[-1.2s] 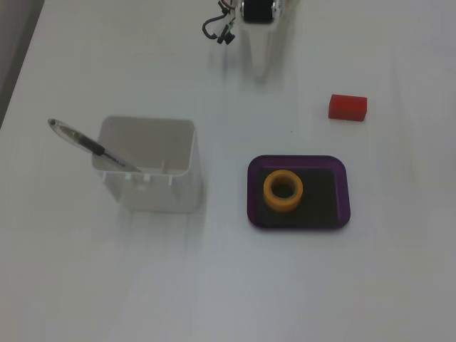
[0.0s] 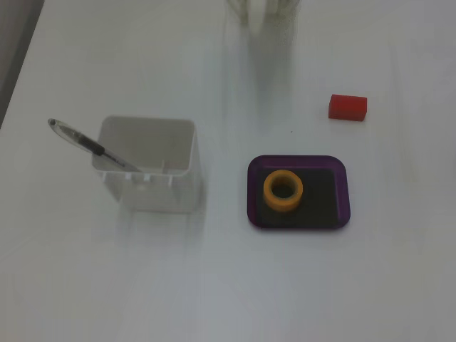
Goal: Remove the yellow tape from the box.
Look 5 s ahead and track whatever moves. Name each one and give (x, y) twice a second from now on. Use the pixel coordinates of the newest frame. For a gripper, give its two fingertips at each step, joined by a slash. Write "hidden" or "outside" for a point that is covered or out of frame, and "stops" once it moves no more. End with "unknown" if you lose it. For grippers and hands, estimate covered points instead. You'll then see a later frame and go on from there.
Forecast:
yellow tape roll: (283, 190) (283, 190) (283, 190) (285, 190) (286, 190) (281, 190) (275, 190) (277, 181) (281, 140) (278, 97) (272, 102)
gripper: (256, 49)/(257, 50) (285, 96)/(289, 103) (291, 153)/(295, 162) (289, 169)/(294, 180) (289, 170)/(293, 180) (290, 175)/(293, 180) (273, 177)/(274, 182) (273, 179)/(274, 179) (278, 137)/(278, 137) (275, 92)/(275, 92) (270, 95)/(270, 95)

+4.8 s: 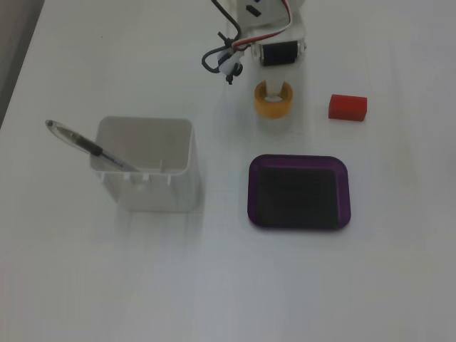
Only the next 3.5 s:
gripper: (271, 95)/(272, 95) (269, 100)/(269, 100) (268, 99)/(269, 101) (270, 87)/(273, 95) (271, 32)/(274, 32) (250, 63)/(252, 65) (253, 77)/(251, 81) (258, 76)/(258, 76)

